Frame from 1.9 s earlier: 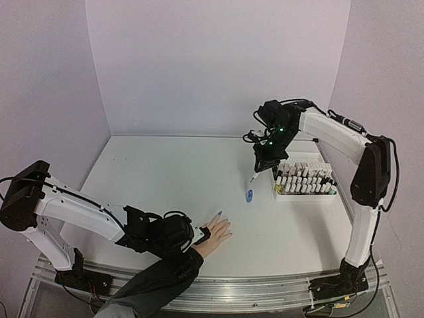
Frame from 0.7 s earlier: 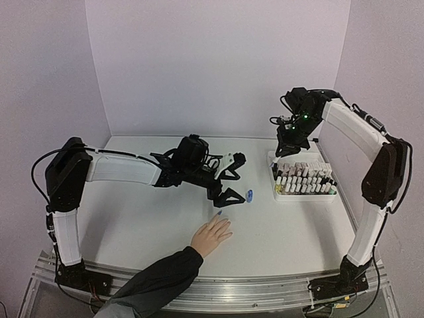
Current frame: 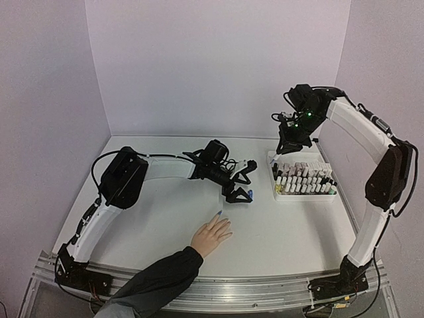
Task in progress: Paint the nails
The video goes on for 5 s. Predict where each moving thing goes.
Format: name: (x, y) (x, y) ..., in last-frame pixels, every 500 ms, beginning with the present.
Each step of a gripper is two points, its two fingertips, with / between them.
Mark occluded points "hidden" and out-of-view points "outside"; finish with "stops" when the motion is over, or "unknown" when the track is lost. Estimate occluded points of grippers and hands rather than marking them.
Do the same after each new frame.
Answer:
blue nail polish bottle: (249, 196) (249, 196) (249, 196) (249, 196) (249, 196) (249, 196) (250, 196) (250, 197) (249, 206) (252, 208) (238, 189)
robot's left gripper: (249, 183)/(250, 201) (250, 191)/(252, 207) (250, 193)/(251, 205) (248, 193)/(250, 203) (248, 194)/(250, 202) (248, 194)/(250, 202) (249, 196)/(251, 202) (249, 196)/(250, 202) (250, 207)/(249, 213) (252, 208)/(251, 215) (245, 186)/(244, 193)

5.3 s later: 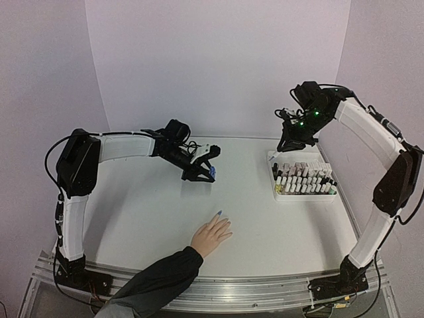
blue nail polish bottle: (212, 173) (230, 205) (239, 225) (248, 245) (255, 260) (254, 261) (253, 262) (254, 262) (256, 263) stops
white nail polish brush cap: (275, 155) (276, 154) (280, 157) (285, 160) (289, 163) (288, 162) stops
robot's left gripper: (215, 174)/(214, 181) (234, 208)/(232, 215) (249, 244)/(247, 252) (252, 259)/(250, 267) (255, 260)/(253, 268) (257, 256)/(252, 270) (254, 259)/(247, 270) (256, 259)/(252, 265) (253, 260)/(249, 268) (255, 259)/(251, 268) (258, 257)/(255, 265)
robot's right gripper: (280, 149)/(282, 150) (281, 148)/(283, 149) (287, 155)/(290, 155) (292, 158)/(295, 159) (293, 158)/(295, 158) (292, 158)/(294, 158) (291, 155)/(293, 156) stops

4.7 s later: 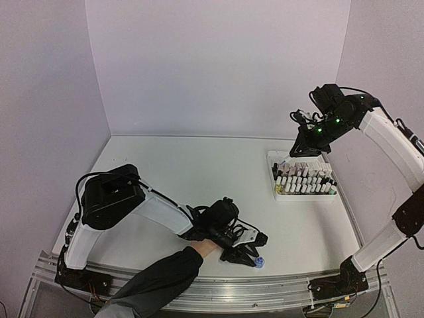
blue nail polish bottle: (259, 262) (260, 263) (260, 263) (260, 263) (263, 255) (264, 225) (261, 211) (263, 206) stops
white nail polish brush cap: (287, 160) (287, 160) (287, 160) (288, 160) (288, 158) (285, 167) (284, 175) (284, 193) (282, 195) (280, 194) (278, 193)
robot's left gripper: (257, 256)/(254, 265) (260, 260)/(257, 268) (259, 262)/(257, 269) (259, 263)/(258, 268) (262, 255)/(261, 260) (262, 222)/(262, 227) (258, 211)/(258, 216) (260, 206)/(260, 211) stops
robot's right gripper: (292, 154)/(294, 155) (292, 154)/(294, 155) (292, 155)/(295, 155) (293, 155)/(295, 156) (295, 151)/(297, 152) (290, 161)/(292, 162) (290, 168)/(292, 169) (289, 185)/(291, 186) (287, 190)/(289, 191) (285, 189)/(287, 191) (283, 186)/(285, 187)

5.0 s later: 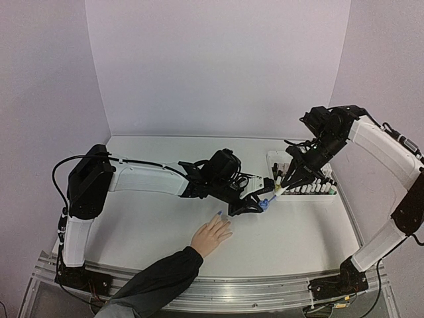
white nail polish brush cap: (278, 193) (277, 191) (275, 190) (275, 192) (275, 191) (275, 191) (274, 192) (273, 194) (270, 197) (268, 194) (266, 192)
robot's right gripper: (283, 186)/(285, 187) (281, 183)/(284, 185) (280, 184)/(282, 185) (282, 188)/(285, 189) (281, 183)/(283, 185) (280, 184)/(282, 185) (280, 185)/(282, 187) (278, 187)/(280, 189) (274, 190)/(276, 191) (271, 187)/(273, 189) (269, 187)/(271, 188)

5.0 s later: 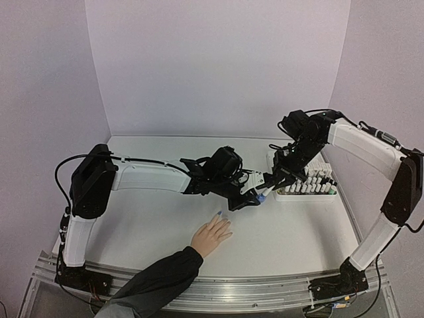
blue nail polish bottle: (261, 198) (259, 196) (261, 199) (262, 203) (264, 206) (263, 208) (264, 207) (265, 205) stops
white nail polish brush cap: (266, 192) (266, 191) (267, 194) (268, 197) (270, 200) (269, 202) (270, 201) (271, 198) (270, 197) stops
robot's left gripper: (257, 199)/(258, 204) (255, 198)/(256, 203) (255, 189)/(256, 193) (258, 191)/(259, 196) (261, 206)/(261, 211) (260, 210)/(259, 215) (262, 207)/(262, 212) stops
robot's right gripper: (269, 187)/(271, 188) (268, 184)/(278, 189) (265, 169)/(281, 177) (265, 161)/(283, 171) (279, 167)/(287, 163) (280, 199)/(283, 188) (280, 207)/(282, 196) (276, 199)/(278, 192) (274, 199)/(276, 193) (271, 198)/(272, 193) (267, 194)/(268, 192)

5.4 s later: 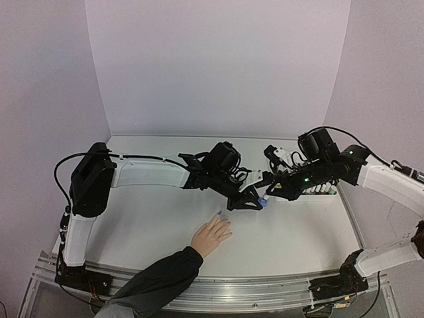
blue nail polish bottle: (263, 201) (262, 195) (260, 191) (259, 191) (263, 189) (266, 193) (267, 200) (264, 197) stops
white nail polish brush cap: (267, 195) (266, 189) (265, 185) (264, 185) (269, 183) (272, 187) (273, 194) (269, 192) stops
robot's left gripper: (260, 203)/(260, 208) (259, 196)/(260, 201) (256, 192)/(257, 197) (255, 192)/(256, 197) (262, 190)/(262, 195) (263, 194)/(263, 199) (264, 200)/(264, 205) (261, 198)/(261, 203) stops
robot's right gripper: (268, 192)/(270, 190) (267, 185)/(270, 185) (264, 182)/(270, 184) (265, 180)/(288, 186) (269, 172)/(286, 175) (271, 178)/(286, 177) (272, 188)/(284, 178) (276, 204)/(281, 184) (274, 205)/(275, 188) (274, 197)/(275, 187) (274, 196)/(275, 188)

